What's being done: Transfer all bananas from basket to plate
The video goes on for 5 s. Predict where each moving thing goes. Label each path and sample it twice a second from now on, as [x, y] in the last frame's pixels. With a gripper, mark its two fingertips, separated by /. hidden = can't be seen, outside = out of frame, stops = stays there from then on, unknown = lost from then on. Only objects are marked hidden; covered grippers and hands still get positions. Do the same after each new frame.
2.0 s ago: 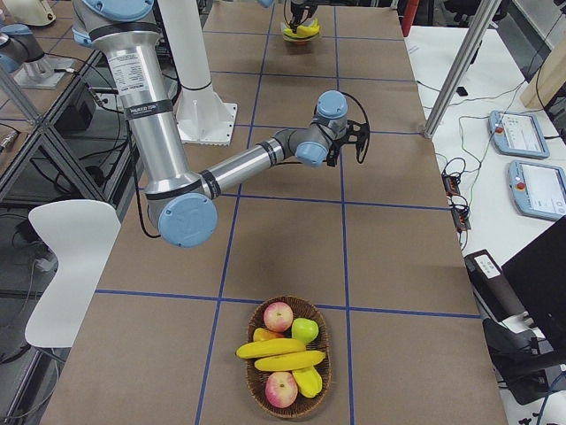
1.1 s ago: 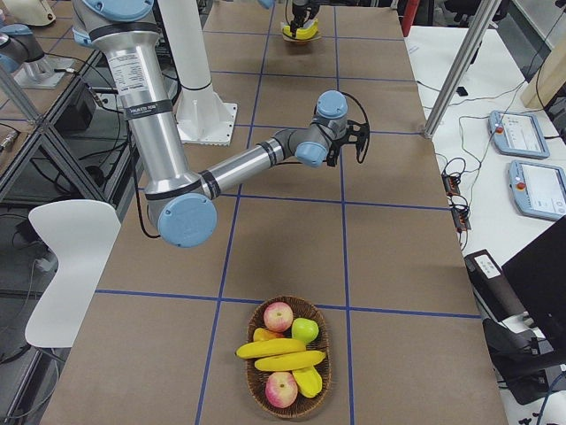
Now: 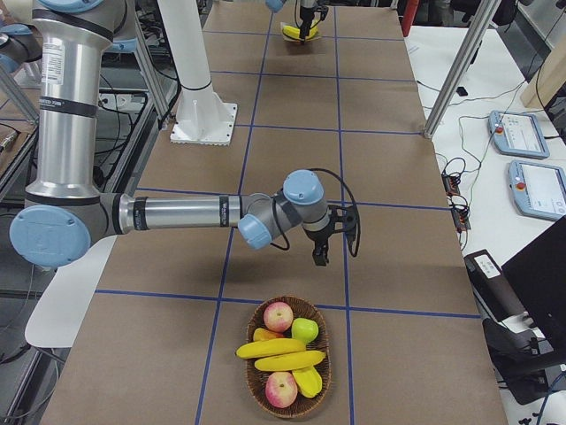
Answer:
yellow banana: [271, 348] [271, 348] [271, 348] [271, 348] [271, 348] [271, 347] [274, 344] [288, 333] [302, 321] [335, 279] [348, 218]
robot's left gripper: [306, 35]/[302, 43] [306, 35]/[303, 44] [307, 35]/[303, 44] [307, 35]/[304, 44] [307, 35]/[304, 43] [307, 35]/[304, 44] [307, 35]/[304, 43] [308, 36]/[304, 44] [310, 36]/[306, 45] [317, 40]/[313, 48] [326, 47]/[325, 53]
robot's right gripper: [328, 234]/[325, 261] [278, 287]/[276, 318] [259, 317]/[256, 349] [257, 332]/[254, 365] [261, 332]/[258, 363] [262, 329]/[261, 358] [260, 339]/[260, 353] [268, 322]/[269, 336] [283, 317]/[285, 332] [323, 279]/[324, 293] [352, 200]/[354, 212]

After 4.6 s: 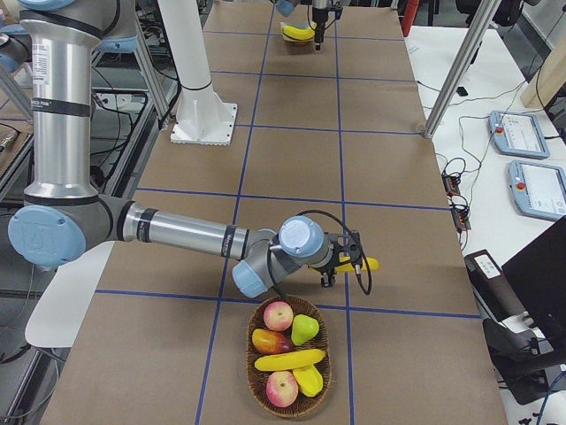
yellow banana: [346, 265] [349, 199] [352, 138] [337, 120] [325, 104] [325, 99] [325, 95] [324, 91] [323, 89] [322, 87] [321, 63]
robot's left gripper: [320, 42]/[317, 49] [327, 51]/[327, 57] [327, 72]/[329, 73] [328, 81]/[330, 80] [331, 85]/[334, 84] [331, 88]/[335, 87] [329, 91]/[333, 90] [329, 94]/[331, 93] [327, 94]/[330, 93] [326, 90]/[328, 90] [327, 64]/[328, 65]
robot's right gripper: [332, 259]/[333, 272] [355, 180]/[356, 191] [340, 133]/[340, 143] [325, 110]/[325, 120] [313, 98]/[313, 108] [310, 91]/[311, 101] [312, 88]/[313, 98] [312, 87]/[313, 97] [310, 84]/[312, 99] [308, 99]/[310, 123] [318, 118]/[319, 143]

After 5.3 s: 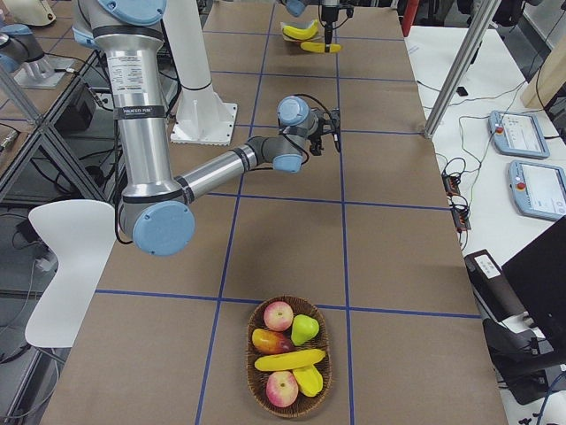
yellow banana: [320, 47] [314, 31] [309, 15] [306, 8] [306, 9] [308, 10] [305, 13] [302, 16] [301, 18] [299, 21] [297, 24]
robot's left gripper: [326, 49]/[326, 52] [320, 24]/[318, 30] [311, 10]/[308, 16] [306, 6]/[304, 13] [305, 8]/[304, 15] [308, 8]/[306, 15] [307, 11]/[305, 18] [303, 15]/[302, 21] [301, 17]/[300, 23] [304, 13]/[300, 27] [306, 17]/[303, 30]
robot's right gripper: [321, 123]/[321, 147] [325, 131]/[325, 155] [327, 134]/[327, 158] stops

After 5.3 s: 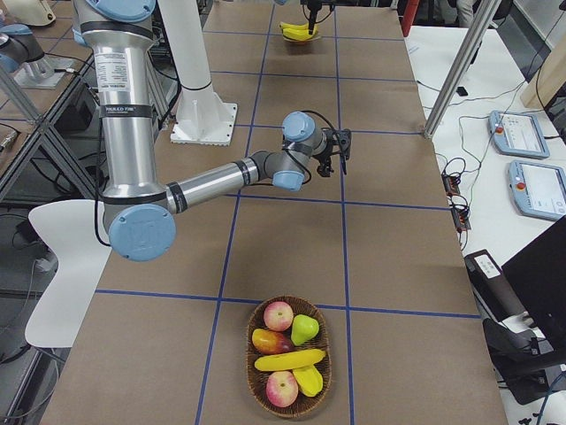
yellow banana: [290, 360] [290, 360] [290, 360] [290, 360] [290, 360] [290, 360] [290, 360] [290, 360] [293, 355] [301, 341] [309, 328]
robot's right gripper: [334, 146]/[332, 171] [331, 200]/[328, 228] [312, 277]/[311, 308] [287, 326]/[288, 360] [277, 336]/[278, 370] [281, 339]/[284, 374] [282, 342]/[285, 376] [286, 348]/[287, 373] [288, 350]/[290, 366] [292, 338]/[294, 355] [294, 332]/[296, 349]

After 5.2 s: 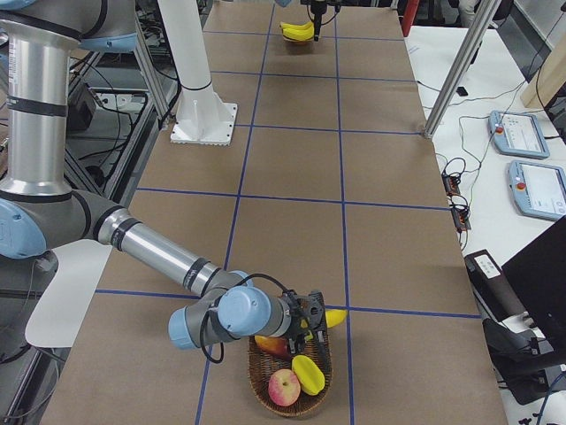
yellow banana: [312, 322] [326, 260] [340, 198] [354, 136] [343, 122] [333, 108] [325, 98] [324, 95] [323, 92] [322, 89] [321, 87]
robot's left gripper: [316, 29]/[315, 39] [323, 36]/[321, 45] [328, 52]/[327, 59] [332, 60]/[332, 64] [329, 67]/[327, 68] [321, 74]/[316, 73] [317, 79]/[310, 77] [315, 85]/[308, 83] [316, 87]/[309, 86] [316, 89]/[310, 88] [313, 92]/[310, 91]
robot's right gripper: [304, 316]/[306, 333] [342, 245]/[343, 259] [358, 178]/[358, 190] [349, 130]/[349, 141] [336, 108]/[336, 118] [327, 97]/[326, 108] [324, 92]/[323, 102] [323, 87]/[323, 98] [321, 86]/[321, 97] stops

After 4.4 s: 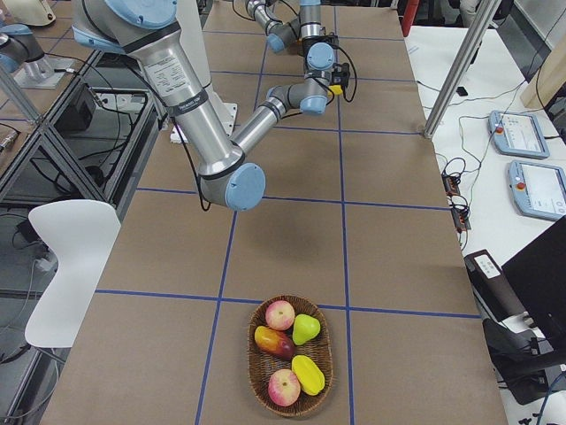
yellow banana: [322, 89] [321, 88] [320, 86] [320, 79] [321, 58] [318, 42] [311, 35] [303, 34] stops
robot's left gripper: [316, 89]/[310, 87] [314, 91]/[310, 90] [313, 92]/[310, 92] [318, 80]/[317, 81] [317, 56]/[316, 60] [312, 40]/[311, 46] [305, 29]/[303, 36] [301, 26]/[299, 33] [300, 23]/[297, 30] stops
robot's right gripper: [319, 85]/[318, 95] [318, 84]/[318, 94] [318, 81]/[318, 96] [320, 88]/[319, 111] [323, 111]/[322, 134] [325, 117]/[323, 140] stops

